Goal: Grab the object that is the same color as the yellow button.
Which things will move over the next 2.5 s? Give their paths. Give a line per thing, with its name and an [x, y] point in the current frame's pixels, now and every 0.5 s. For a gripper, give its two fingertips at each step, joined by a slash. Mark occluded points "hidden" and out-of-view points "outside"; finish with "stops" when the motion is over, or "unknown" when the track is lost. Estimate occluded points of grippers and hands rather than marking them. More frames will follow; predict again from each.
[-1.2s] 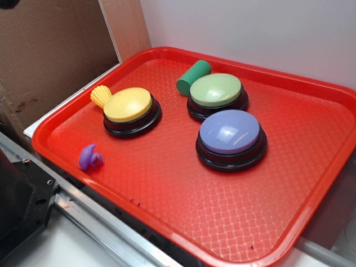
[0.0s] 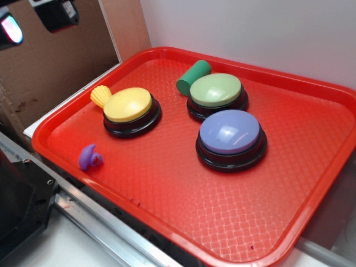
yellow toy seashell: [102, 97] [102, 97] [102, 97] [102, 97] [106, 84] [111, 68]
robot's right gripper: [22, 43]/[66, 27] [56, 73]/[93, 47] [82, 93]/[113, 70] [93, 106]/[123, 86] [103, 105]/[124, 91] [103, 79]/[129, 72]

